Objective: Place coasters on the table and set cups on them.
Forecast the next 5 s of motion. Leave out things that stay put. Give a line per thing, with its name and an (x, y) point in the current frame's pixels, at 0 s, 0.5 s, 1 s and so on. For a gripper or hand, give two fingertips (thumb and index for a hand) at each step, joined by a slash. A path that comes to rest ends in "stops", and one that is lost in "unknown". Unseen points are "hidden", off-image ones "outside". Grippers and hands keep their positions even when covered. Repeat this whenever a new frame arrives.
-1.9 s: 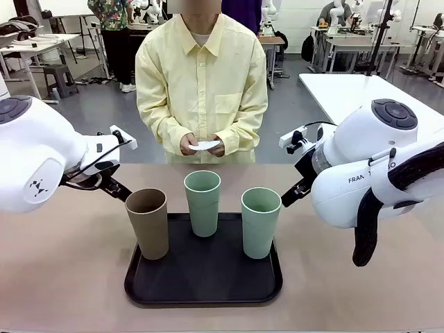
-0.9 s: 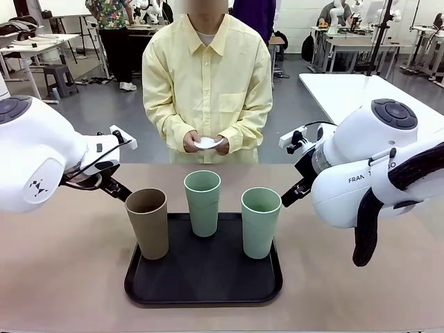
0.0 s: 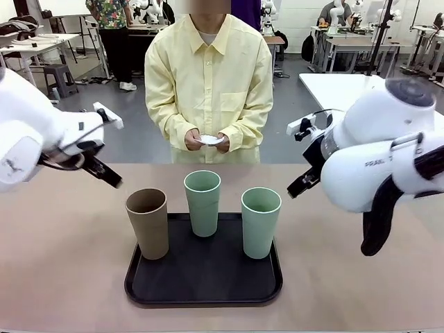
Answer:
white paper coaster: (210, 139) (210, 140) (210, 140) (209, 140) (209, 139) (208, 139) (208, 140) (199, 147) (160, 166) (120, 185) (88, 200)
hand on the left: (200, 139)/(203, 144) (199, 139)/(203, 144) (199, 139)/(203, 144) (198, 139)/(203, 144) (198, 139)/(203, 144) (198, 139)/(202, 144) (199, 140)/(201, 144) (191, 146)/(192, 150) (152, 164)/(150, 164) (114, 182)/(109, 178) (94, 190)/(89, 184)
robot's left gripper: (117, 185)/(93, 169) (67, 202)/(42, 184) (50, 209)/(25, 190) (68, 170)/(55, 174) (47, 153)/(49, 182) (13, 156)/(13, 188) (1, 158)/outside stops
robot's right gripper: (316, 179)/(292, 194) (356, 200)/(325, 218) (373, 212)/(339, 232) (365, 180)/(339, 172) (418, 186)/(418, 150) outside outside outside stops

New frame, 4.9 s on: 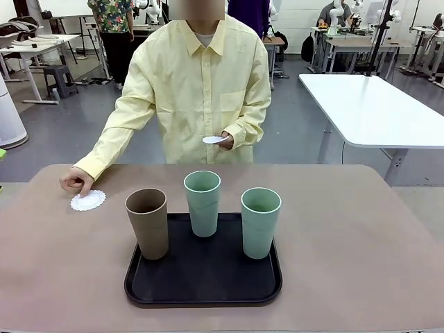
white paper coaster: (215, 139) (204, 142) (195, 144) (196, 144) (204, 142) stops
white paper coaster: (215, 139) (204, 142) (195, 144) (196, 144) (204, 142) stops
hand on the left: (83, 196)/(76, 189) (141, 167)/(139, 166) (187, 144)/(189, 148) (189, 144)/(191, 148) (197, 143)/(198, 147) stops
hand on the right: (222, 136)/(217, 143) (210, 138)/(206, 146) (200, 140)/(196, 148) (202, 140)/(197, 148) (211, 140)/(206, 147) stops
robot's left gripper: (2, 159)/outside (2, 159)/outside (7, 155)/(7, 177) (35, 177)/(36, 163) (55, 198)/(56, 175) (53, 193)/(54, 171) (52, 199)/(69, 172) (73, 200)/(97, 173) (76, 202)/(99, 176) (76, 203)/(98, 177) (89, 216)/(101, 193)

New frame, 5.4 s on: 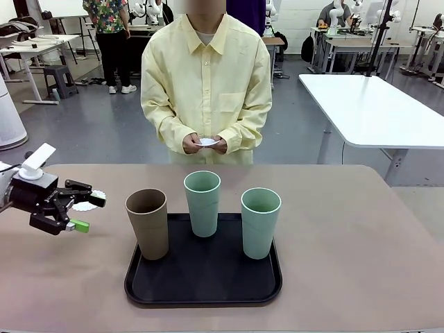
brown cup: (148, 223) (148, 223) (148, 223) (149, 223) (150, 223) (152, 223) (151, 225) (151, 227) (151, 230) (152, 228) (141, 194)
robot's left gripper: (88, 229)/(105, 205) (96, 230)/(112, 207) (114, 229)/(129, 207) (126, 229)/(140, 207) (134, 231)/(149, 209) (136, 233)/(152, 212) (137, 242)/(154, 219) (140, 247)/(158, 224) (153, 245)/(160, 236) (152, 247)/(161, 235) (137, 216)/(151, 196)

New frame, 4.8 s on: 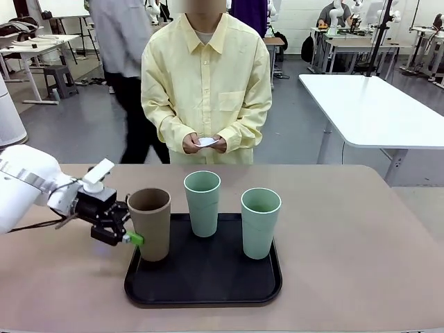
brown cup: (151, 223) (126, 149) (125, 143) (105, 135) (64, 119) (50, 113) (51, 114) (51, 116) (55, 137) (65, 154) (73, 166)
robot's left gripper: (143, 242)/(159, 221) (123, 173)/(136, 153) (120, 164)/(132, 146) (103, 154)/(113, 138) (59, 131)/(64, 119) (51, 126)/(54, 115) (51, 128)/(55, 117) (53, 130)/(56, 119) (55, 150)/(60, 139) (63, 169)/(70, 157) (72, 179)/(79, 166)

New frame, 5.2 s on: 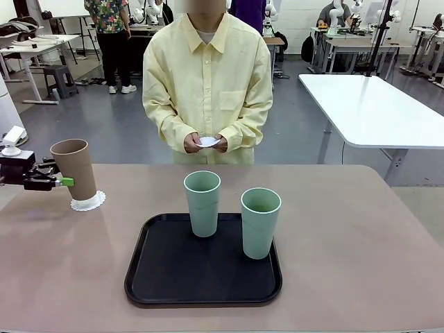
brown cup: (76, 169) (76, 174) (77, 176) stops
robot's left gripper: (73, 182)/(81, 169) (74, 189)/(81, 174) (75, 191)/(83, 177) (75, 192)/(84, 177) (73, 193)/(83, 177) (66, 204)/(79, 188) (43, 197)/(57, 179) (16, 169)/(26, 146) (17, 168)/(19, 146) (16, 169)/(17, 147) (15, 169)/(16, 147)

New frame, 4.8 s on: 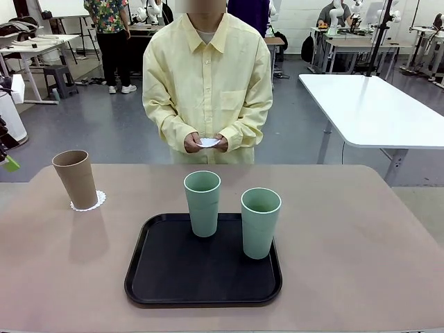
white paper coaster: (207, 142) (207, 143) (206, 144) (205, 144) (205, 144) (206, 143) (207, 143) (208, 142) (206, 141) (203, 156) (207, 182)
white paper coaster: (207, 142) (207, 143) (206, 144) (205, 144) (205, 144) (206, 143) (207, 143) (209, 142) (215, 140) (220, 135) (221, 133)
hand on the left: (201, 144)/(201, 147) (200, 144)/(201, 148) (197, 143)/(199, 147) (195, 142)/(197, 146) (194, 142)/(196, 146) (195, 142)/(197, 146) (196, 141)/(198, 145) (198, 141)/(200, 145) (196, 140)/(199, 145) (191, 152)/(192, 157) (195, 173)/(191, 178)
hand on the right: (215, 138)/(211, 146) (214, 139)/(211, 147) (215, 139)/(211, 147) (216, 140)/(212, 147) (215, 140)/(212, 147) (215, 139)/(212, 146) (216, 138)/(213, 146) (218, 138)/(213, 146) (224, 136)/(218, 142) (229, 132)/(223, 137) (230, 129)/(223, 135)
robot's left gripper: (14, 169)/(15, 147) (15, 169)/(16, 147) (14, 170)/(10, 150) (2, 202)/outside (7, 199)/outside outside outside outside stops

